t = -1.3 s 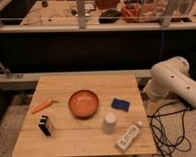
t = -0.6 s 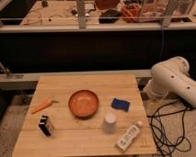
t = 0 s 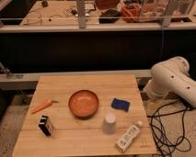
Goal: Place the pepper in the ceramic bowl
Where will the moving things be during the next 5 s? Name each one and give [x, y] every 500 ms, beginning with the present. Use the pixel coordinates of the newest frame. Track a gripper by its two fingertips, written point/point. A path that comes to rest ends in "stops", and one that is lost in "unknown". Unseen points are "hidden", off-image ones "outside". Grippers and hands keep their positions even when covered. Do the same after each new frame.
robot's right gripper: [151, 114]/[145, 92] [146, 112]/[140, 90] [135, 109]/[129, 87] [122, 106]/[116, 85] [113, 102]/[105, 82] [103, 100]/[95, 80] [98, 98]/[89, 78] [90, 97]/[80, 78] [83, 96]/[74, 77] [81, 96]/[71, 77] [75, 95]/[65, 77]

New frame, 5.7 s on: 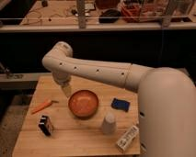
robot's right gripper: [70, 96]/[59, 79] [66, 97]/[54, 81] [63, 99]/[51, 84] [60, 100]/[49, 86] [58, 101]/[47, 87] [57, 103]/[45, 89] [56, 103]/[44, 90] [55, 105]/[42, 92] [54, 106]/[42, 93] [54, 107]/[42, 94] [54, 108]/[42, 95]

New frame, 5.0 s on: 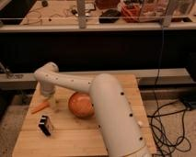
orange pepper: [43, 106] [43, 106] [43, 106] [43, 106] [45, 104] [48, 99] [55, 97] [61, 97] [65, 99] [68, 99] [70, 99]
robot's right gripper: [54, 108]/[42, 95] [54, 108]/[43, 95] [53, 107]/[45, 97] [50, 104]/[48, 102] [51, 101]/[49, 99] [55, 96]/[54, 94] [62, 94]/[61, 93] [68, 95]/[67, 93] [72, 96]/[71, 95] [74, 98]/[73, 96] [76, 98]/[75, 96]

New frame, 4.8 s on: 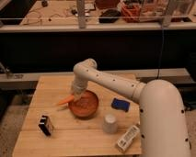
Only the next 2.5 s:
robot's right gripper: [75, 98]/[74, 96] [76, 98]/[75, 96] [77, 98]/[76, 96] [78, 99]/[76, 96] [78, 100]/[76, 96] [79, 101]/[76, 96]

